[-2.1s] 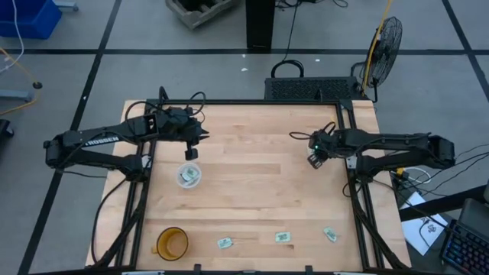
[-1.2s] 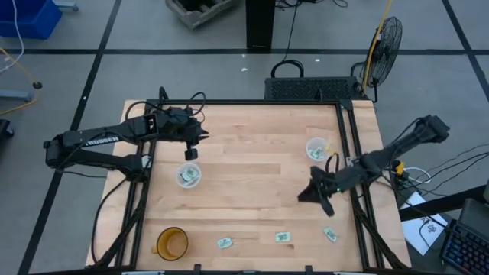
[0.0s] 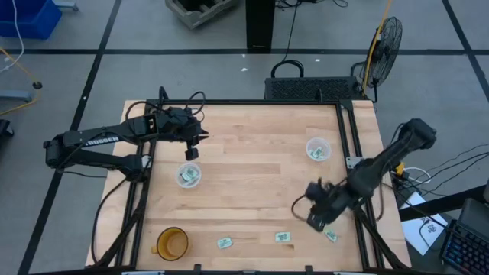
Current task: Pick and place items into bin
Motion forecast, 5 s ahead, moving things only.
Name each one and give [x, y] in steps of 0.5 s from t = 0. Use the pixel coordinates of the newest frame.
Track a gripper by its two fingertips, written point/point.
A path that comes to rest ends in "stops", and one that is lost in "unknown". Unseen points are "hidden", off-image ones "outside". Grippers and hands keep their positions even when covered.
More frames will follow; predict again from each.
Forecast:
small green and white packet: [330, 235] hidden hidden hidden hidden [300, 178] hidden hidden hidden hidden hidden
robot's left gripper: [208, 133]/[208, 136] [208, 133]/[208, 136] [208, 137]/[208, 140] [208, 137]/[209, 141] [208, 137]/[209, 141] [210, 136]/[210, 140] [209, 137]/[209, 140] [209, 137]/[209, 140] [208, 137]/[208, 141] [209, 138]/[209, 141] [221, 184]/[220, 187]
robot's right gripper: [310, 214]/[311, 213] [337, 231]/[340, 228] [329, 233]/[332, 228] [325, 231]/[328, 227] [328, 224]/[328, 224] [301, 177]/[301, 177] [324, 147]/[324, 147] [316, 149]/[316, 148] [315, 149]/[318, 146] [303, 142]/[305, 139] [266, 151]/[268, 147]

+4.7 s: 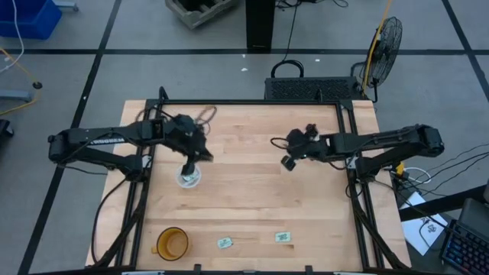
small green and white packet: [225, 243] [225, 243] [225, 243] [225, 243] [225, 241] [226, 238] [209, 183] [193, 175] [192, 176] stops
robot's left gripper: [213, 156]/[212, 159] [224, 203]/[222, 206] [230, 223]/[227, 229] [231, 231]/[226, 238] [232, 238]/[226, 244] [229, 234]/[229, 235] [215, 180]/[215, 181] [195, 169]/[195, 170] [195, 165]/[195, 168] [209, 153]/[209, 156] [208, 147]/[208, 151]
robot's right gripper: [284, 144]/[287, 141] [268, 150]/[269, 147] [273, 145]/[274, 142] [272, 154]/[273, 151] [272, 154]/[273, 151] [272, 154]/[273, 151] [272, 155]/[272, 151] [272, 155]/[272, 152] [272, 156]/[272, 153] [270, 174]/[270, 170] [276, 212]/[276, 208]

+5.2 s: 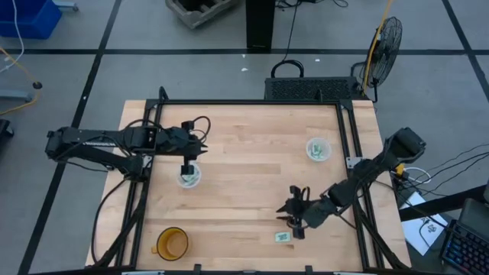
robot's right gripper: [276, 217]/[276, 212] [278, 234]/[277, 226] [274, 239]/[272, 232] [275, 234]/[275, 233] [277, 232]/[277, 231] [280, 237]/[280, 231] [277, 242]/[276, 236] [277, 237]/[277, 232] [280, 245]/[280, 239] [283, 242]/[283, 236] [288, 238]/[287, 234]

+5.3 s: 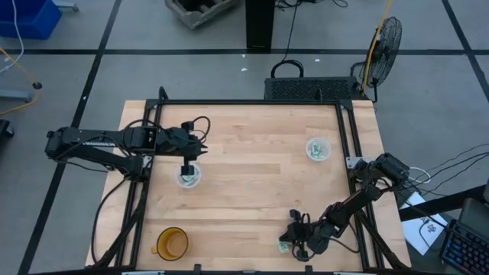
small green and white packet: [283, 245] [288, 212] [322, 154] hidden hidden hidden [317, 150] hidden hidden hidden hidden
robot's left gripper: [207, 147]/[207, 151] [208, 147]/[208, 150] [208, 147]/[208, 150] [208, 147]/[208, 150] [208, 147]/[208, 150] [210, 143]/[210, 146] [176, 130]/[177, 134] [168, 139]/[168, 142] [187, 151]/[186, 154] [192, 155]/[192, 158] [193, 156]/[193, 159]
robot's right gripper: [287, 235]/[287, 235] [284, 206]/[284, 206] [317, 148]/[317, 148] [324, 146]/[324, 146] [322, 146]/[324, 144] [307, 141]/[310, 137] [311, 130]/[313, 126] [309, 143]/[311, 139] [312, 146]/[313, 143] [310, 149]/[311, 145] [308, 151]/[309, 148]

